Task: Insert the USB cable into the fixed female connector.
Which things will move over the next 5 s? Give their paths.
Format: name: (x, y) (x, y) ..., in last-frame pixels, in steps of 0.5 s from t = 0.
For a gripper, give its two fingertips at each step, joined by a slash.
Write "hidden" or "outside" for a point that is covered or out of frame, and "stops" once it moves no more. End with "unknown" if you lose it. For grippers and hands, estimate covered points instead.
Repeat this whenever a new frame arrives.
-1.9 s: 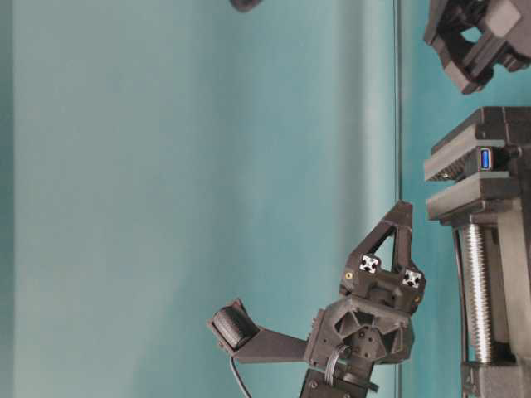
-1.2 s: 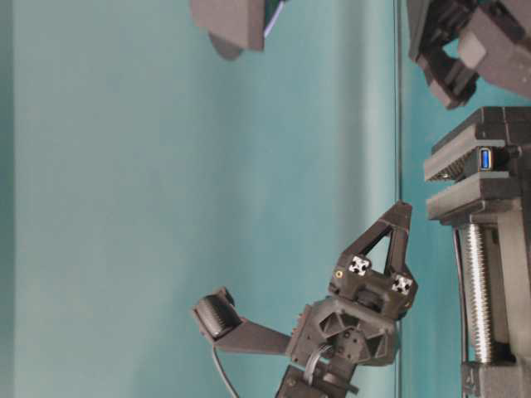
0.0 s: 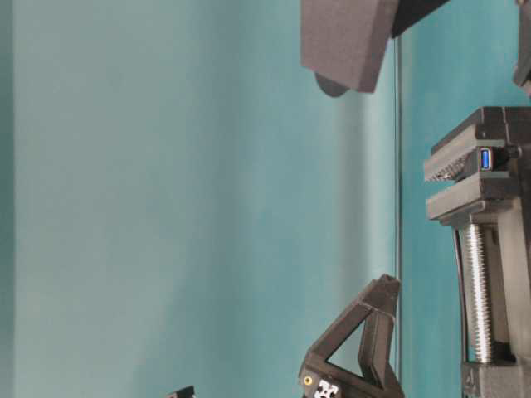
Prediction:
left gripper: (386, 275)/(399, 281) (390, 276)/(403, 282) (390, 276)/(403, 282) (389, 276)/(402, 282) (390, 276)/(404, 282) (395, 280)/(408, 286) (400, 286)/(414, 291) (408, 292)/(423, 298) (421, 303)/(434, 310) (431, 317)/(444, 325) (436, 325)/(449, 333)

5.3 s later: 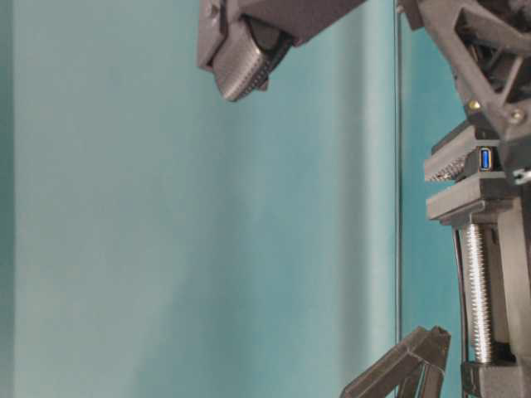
left gripper: (436, 327)/(450, 334) (442, 333)/(456, 341) (450, 342)/(463, 349) (449, 342)/(462, 349) (451, 345)/(465, 352) (455, 349)/(468, 356) (459, 354)/(472, 362) (460, 359)/(474, 367) (461, 364)/(474, 372) (461, 367)/(475, 376) (461, 369)/(475, 377)
right gripper: outside (519, 145)/(519, 158) (513, 147)/(513, 160) (505, 149)/(505, 162) (501, 150)/(501, 163) (499, 151)/(499, 164) (496, 151)/(496, 164) (493, 152)/(493, 165) stops

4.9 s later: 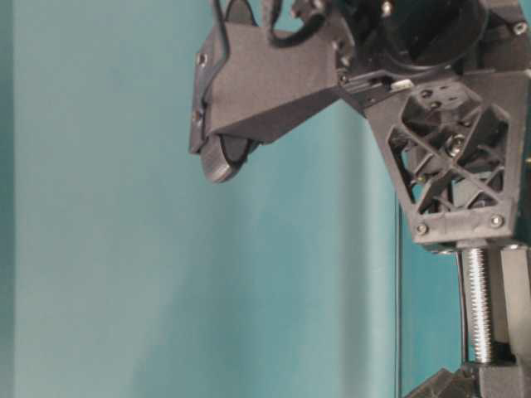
left gripper: (461, 368)/(475, 376) (461, 373)/(475, 381) (461, 374)/(475, 382) (463, 381)/(475, 388) stops
right gripper: (490, 153)/(490, 166) (487, 153)/(487, 166) (488, 153)/(488, 166) (487, 153)/(487, 166) (487, 153)/(487, 166) (487, 153)/(487, 166) (488, 152)/(488, 165) (489, 152)/(489, 165) (489, 151)/(489, 166) (485, 133)/(491, 184) (486, 131)/(492, 188)

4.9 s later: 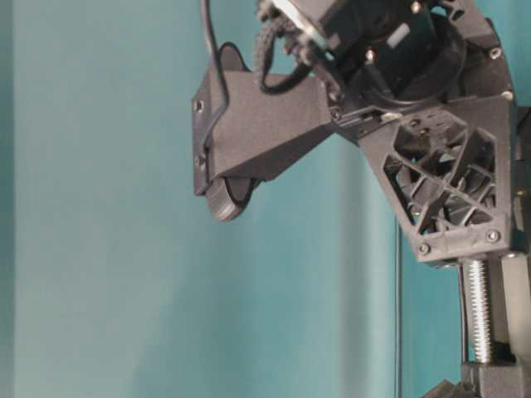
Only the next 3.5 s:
right gripper: (485, 131)/(491, 187) (486, 131)/(493, 192) (508, 116)/(518, 182) outside outside outside outside outside

